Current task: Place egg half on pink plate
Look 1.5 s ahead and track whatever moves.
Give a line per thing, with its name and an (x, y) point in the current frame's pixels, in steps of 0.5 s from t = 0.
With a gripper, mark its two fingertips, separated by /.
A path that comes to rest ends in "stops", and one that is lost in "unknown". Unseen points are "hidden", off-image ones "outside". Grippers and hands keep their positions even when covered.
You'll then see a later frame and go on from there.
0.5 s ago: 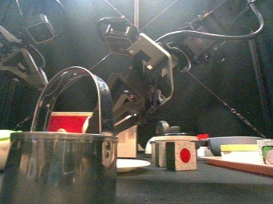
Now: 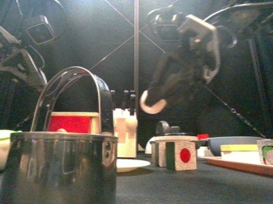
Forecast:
white egg half: (153, 102) (229, 112) hidden hidden
right gripper: (148, 104)/(153, 101) (226, 116)/(228, 110) outside outside

